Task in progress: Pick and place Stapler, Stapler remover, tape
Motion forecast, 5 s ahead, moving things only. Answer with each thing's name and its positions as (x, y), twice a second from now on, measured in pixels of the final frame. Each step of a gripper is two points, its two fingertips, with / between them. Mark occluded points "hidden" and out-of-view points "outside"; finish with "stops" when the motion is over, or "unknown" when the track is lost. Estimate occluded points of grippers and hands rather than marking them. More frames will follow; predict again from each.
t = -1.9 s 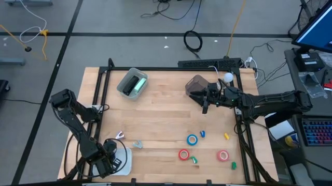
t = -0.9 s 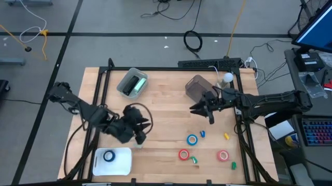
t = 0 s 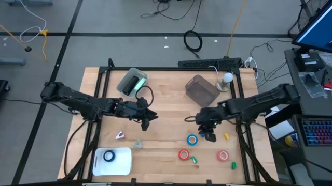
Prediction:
blue tape roll: (192, 139) (192, 139) (192, 139) (192, 139) (192, 139) (191, 137) (184, 125) (174, 110) (173, 107) stops
robot's left gripper: (157, 114)/(158, 117) (156, 115)/(157, 118) (153, 114)/(154, 117) (153, 115)/(154, 118) (153, 116)/(154, 119) (153, 116)/(154, 119) (156, 118)/(157, 121) (165, 113)/(165, 116) (167, 108)/(167, 110) (169, 106)/(168, 109) (172, 106)/(172, 109)
robot's right gripper: (199, 134)/(199, 131) (197, 134)/(197, 128) (193, 138)/(193, 130) (193, 137)/(194, 130) (192, 139)/(193, 132) (192, 134)/(192, 132) (183, 123)/(183, 122) (172, 107)/(172, 106) (172, 103)/(172, 102) stops

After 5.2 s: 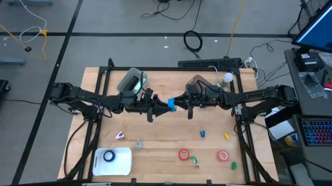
blue tape roll: (172, 105) (168, 109) (151, 117) (139, 136) hidden hidden hidden hidden hidden hidden (122, 153)
robot's left gripper: (172, 107)/(172, 109) (170, 111)/(170, 112) (152, 119)/(153, 119) (138, 141)/(138, 142) (124, 149)/(124, 150) (122, 159)/(123, 160) (122, 158)/(123, 159) (122, 157)/(122, 158) (120, 155)/(122, 157) (118, 156)/(120, 159) (135, 145)/(137, 148)
robot's right gripper: (171, 101)/(171, 100) (173, 109)/(173, 105) (184, 115)/(184, 111) (186, 114)/(186, 110) (191, 108)/(190, 104) (198, 104)/(198, 100) stops

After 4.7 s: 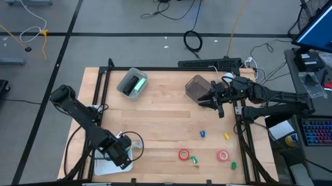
red tape roll: (184, 154) (184, 154) (184, 154) (184, 154) (184, 154) (184, 154) (184, 154) (184, 154) (180, 148) (174, 142) (165, 127)
robot's left gripper: (122, 156)/(124, 159) (146, 138)/(147, 141) (146, 127)/(146, 131) (137, 119)/(137, 123) (134, 124)/(133, 128) (131, 127)/(130, 132) (130, 128)/(129, 133) (131, 129)/(130, 133) (135, 134)/(134, 139) (142, 135)/(142, 138) (153, 126)/(153, 129)
robot's right gripper: (198, 104)/(198, 100) (197, 102)/(196, 98) (194, 120)/(192, 116) (190, 139)/(188, 134) (186, 145)/(185, 141) (186, 152)/(185, 144) (185, 153)/(184, 145) (184, 152)/(183, 145) (184, 147)/(184, 146) (173, 139)/(173, 138) (164, 124)/(164, 122)

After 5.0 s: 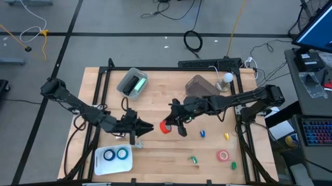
red tape roll: (165, 127) (164, 119) (163, 117) (163, 117) (162, 122) (160, 129) (148, 149) hidden hidden hidden hidden
robot's left gripper: (153, 126)/(153, 129) (159, 120)/(159, 124) (163, 117)/(163, 121) (166, 119)/(166, 123) (166, 123)/(166, 124) (163, 132)/(163, 132) (151, 152)/(151, 152) (119, 161)/(120, 162) (109, 169)/(110, 170) (105, 171)/(106, 172) (104, 171)/(106, 173)
robot's right gripper: (164, 124)/(164, 122) (163, 116)/(163, 115) (162, 114)/(162, 113) (162, 113)/(162, 112) (162, 115)/(162, 113) (173, 125)/(172, 120) (185, 123)/(184, 118) stops

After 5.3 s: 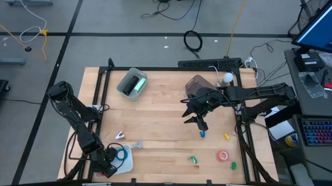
robot's left gripper: (105, 174)/(107, 176) (107, 172)/(109, 175) (105, 172)/(108, 175) (113, 171)/(116, 172) (137, 143)/(138, 144) (143, 129)/(144, 131) (146, 126)/(147, 129) stops
robot's right gripper: (184, 123)/(183, 118) (184, 123)/(183, 118) (184, 123)/(183, 118) (186, 123)/(185, 118) (210, 126)/(210, 122) (225, 138)/(226, 134) (230, 146)/(233, 143) (227, 148)/(230, 146) (226, 152)/(229, 150) stops

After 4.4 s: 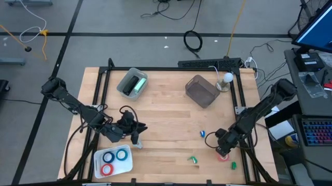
pink tape roll: (223, 156) (220, 154) (217, 152) (207, 144) (193, 132) (185, 123) (183, 120) (183, 119) (183, 117) (183, 116) (178, 117)
robot's left gripper: (146, 125)/(148, 128) (146, 125)/(148, 128) (146, 125)/(148, 128) (149, 125)/(150, 127) (161, 123)/(162, 125) (172, 120)/(172, 121) (181, 119)/(182, 121) (181, 119)/(182, 121) (182, 118)/(182, 119) (182, 117)/(182, 118) (181, 121)/(181, 122)
robot's right gripper: (225, 152)/(228, 149) (224, 152)/(227, 149) (225, 152)/(225, 151) (206, 144)/(207, 144) (188, 127)/(188, 127) (182, 122)/(182, 122) (181, 120)/(181, 120) (181, 118)/(180, 117) (180, 116)/(180, 116) (180, 114)/(180, 114) (181, 120)/(181, 119)

